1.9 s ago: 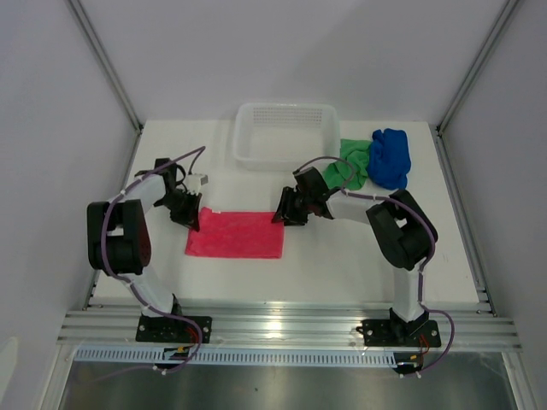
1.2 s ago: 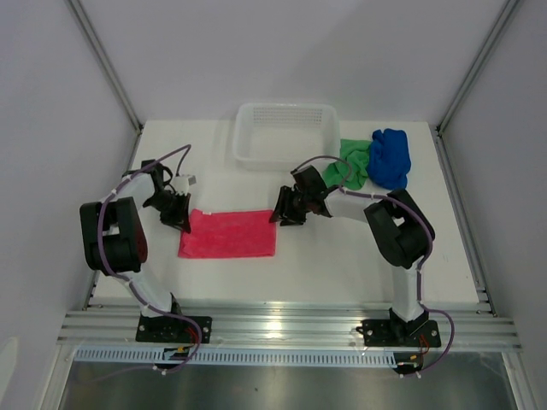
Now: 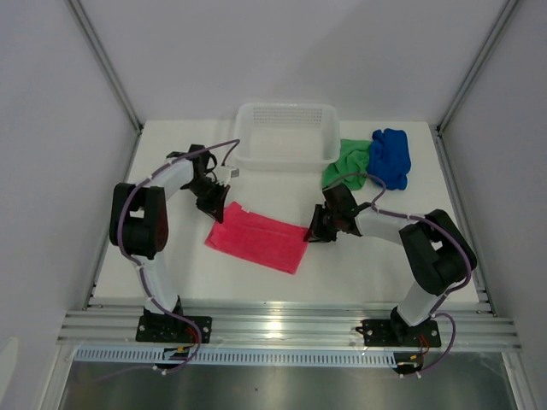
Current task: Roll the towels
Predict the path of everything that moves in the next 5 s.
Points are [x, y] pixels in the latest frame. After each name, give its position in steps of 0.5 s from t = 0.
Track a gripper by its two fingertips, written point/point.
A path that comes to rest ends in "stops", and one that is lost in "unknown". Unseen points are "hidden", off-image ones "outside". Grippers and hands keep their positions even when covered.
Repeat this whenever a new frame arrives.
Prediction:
pink-red towel: [258, 238] [255, 237] [251, 237] [250, 238] [250, 239] [246, 240] [252, 240] [254, 239] [257, 243] [269, 253] [274, 257]
robot's left gripper: [222, 222]/[222, 222] [217, 219]/[217, 219] [207, 224]/[212, 227] [196, 215]/[207, 220] [206, 240]/[208, 241] [208, 231]/[208, 231] [212, 204]/[222, 212] [208, 214]/[217, 216] [209, 217]/[218, 219] [228, 210]/[237, 214] [255, 211]/[261, 215]
robot's right gripper: [305, 239]/[307, 240] [299, 234]/[309, 238] [298, 233]/[309, 237] [296, 224]/[308, 225] [290, 228]/[297, 229] [288, 251]/[295, 251] [289, 222]/[302, 221] [258, 209]/[269, 205] [252, 206]/[253, 206] [293, 225]/[293, 225] [296, 218]/[306, 217]

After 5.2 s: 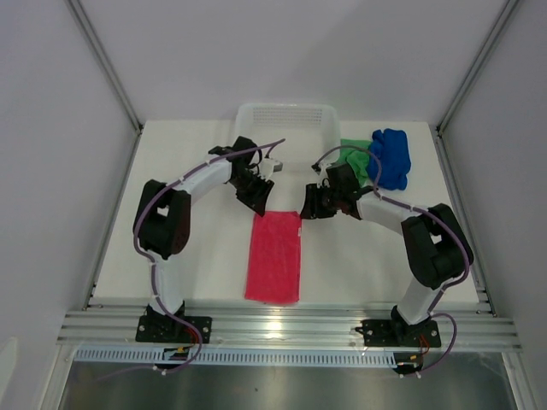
pink-red towel: [274, 257] [275, 256] [276, 254] [276, 249] [276, 247] [276, 247] [276, 247] [276, 247] [276, 247] [275, 243] [274, 243]
robot's left gripper: [258, 211]/[264, 215] [261, 216]/[263, 218] [262, 216]/[262, 216] [257, 210]/[257, 210] [247, 205]/[257, 212] [255, 207]/[263, 223] [262, 271]/[258, 290] [262, 274]/[259, 293] [259, 283]/[259, 283] [255, 271]/[255, 271] [254, 273]/[254, 273]
robot's right gripper: [301, 216]/[309, 215] [299, 223]/[303, 222] [300, 218]/[300, 218] [297, 207]/[297, 207] [299, 206]/[310, 204] [321, 207]/[335, 204] [321, 228]/[335, 225] [322, 230]/[336, 227] [320, 233]/[333, 228] [313, 262]/[319, 247] [301, 289]/[300, 271]

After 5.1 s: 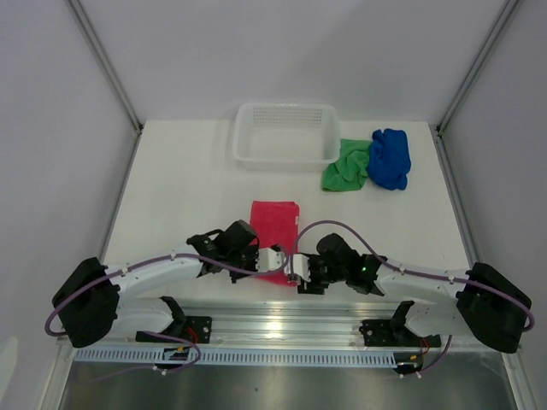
robot's left gripper: [253, 274]/[253, 274] [252, 273]/[252, 273] [253, 270]/[253, 270] [253, 270]/[253, 270] [245, 278]/[245, 278] [250, 259]/[250, 259] [260, 227]/[260, 227] [260, 214]/[264, 224] [268, 206]/[273, 219] [268, 221]/[269, 232] [263, 236]/[263, 236]
robot's right gripper: [299, 287]/[298, 269] [297, 282]/[298, 264] [291, 290]/[293, 270] [287, 280]/[288, 276] [283, 283]/[283, 283] [293, 260]/[293, 260] [300, 233]/[300, 233] [302, 232]/[302, 232] [301, 235]/[301, 234] [300, 234]/[300, 234] [297, 237]/[297, 237]

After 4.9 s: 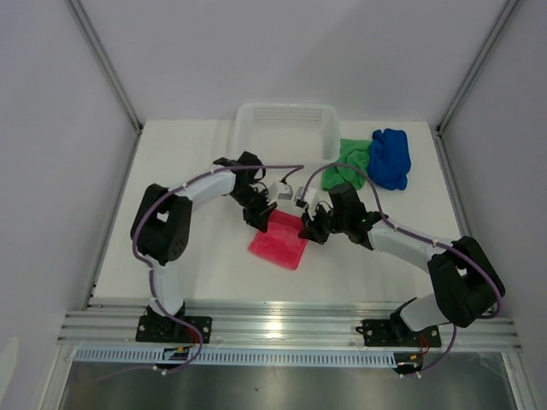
pink-red towel: [279, 239] [274, 245] [269, 263] [273, 262] [274, 258] [275, 254] [275, 253] [275, 252] [276, 251] [274, 254] [271, 260]
robot's left gripper: [266, 231]/[266, 231] [248, 253]/[248, 253] [240, 274]/[240, 274] [255, 246]/[255, 246] [261, 233]/[261, 233] [258, 230]/[259, 233] [247, 212]/[257, 223] [232, 243]/[235, 263] [233, 243]/[235, 263] [239, 246]/[239, 270] [255, 252]/[250, 276]
robot's right gripper: [298, 235]/[299, 235] [288, 263]/[288, 263] [286, 286]/[286, 285] [300, 254]/[300, 254] [303, 241]/[303, 241] [303, 240]/[305, 238] [307, 233]/[315, 226] [288, 292]/[290, 269] [288, 283]/[292, 264] [291, 270]/[291, 269] [292, 272]/[292, 271]

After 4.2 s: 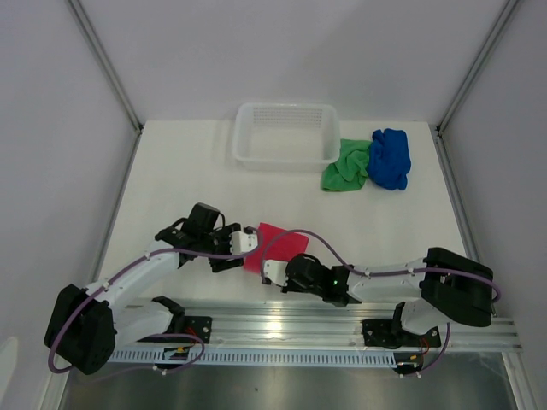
pink-red towel: [276, 251] [273, 257] [269, 262] stops
robot's left gripper: [235, 245]/[236, 265] [252, 246]/[249, 271] [255, 253]/[252, 265] [245, 270]/[245, 273] [245, 268]/[244, 270] [247, 268]/[246, 270] [245, 270]/[244, 272] [245, 258]/[246, 271] [238, 216]/[246, 236] [265, 254]/[260, 279] [269, 258]/[262, 280]
robot's right gripper: [291, 274]/[291, 271] [289, 269]/[290, 268] [291, 269]/[292, 268] [287, 282]/[287, 281] [289, 277]/[293, 263] [282, 273]/[288, 257] [281, 273]/[281, 273] [283, 273]/[283, 273] [285, 270]/[286, 270] [284, 268]/[284, 268] [282, 266]/[287, 266]

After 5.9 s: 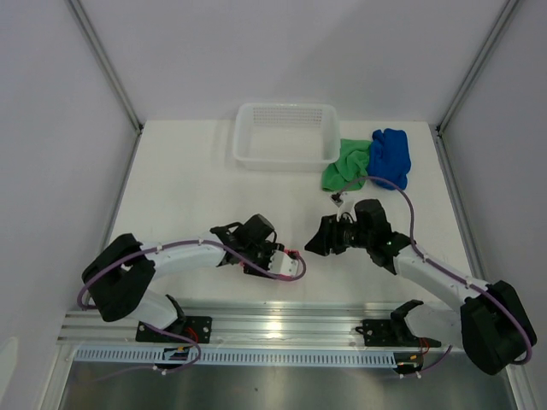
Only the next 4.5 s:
pink-red towel: [268, 262] [264, 266] [262, 267] [260, 267] [258, 268] [260, 272] [266, 272] [272, 268] [274, 236] [275, 168]
robot's left gripper: [268, 257]/[265, 271] [261, 259]/[259, 270] [260, 258]/[259, 270] [261, 257]/[259, 270] [260, 257]/[259, 276] [263, 259]/[260, 283] [266, 263]/[265, 276] [268, 264]/[268, 269] [267, 244]/[267, 249] [265, 170]/[268, 174]
robot's right gripper: [306, 246]/[315, 243] [298, 272]/[302, 251] [281, 280]/[285, 253] [278, 280]/[282, 256] [278, 271]/[280, 263] [280, 271]/[282, 264] [286, 272]/[289, 267] [290, 274]/[299, 255] [306, 251]/[321, 231] [314, 236]/[331, 219]

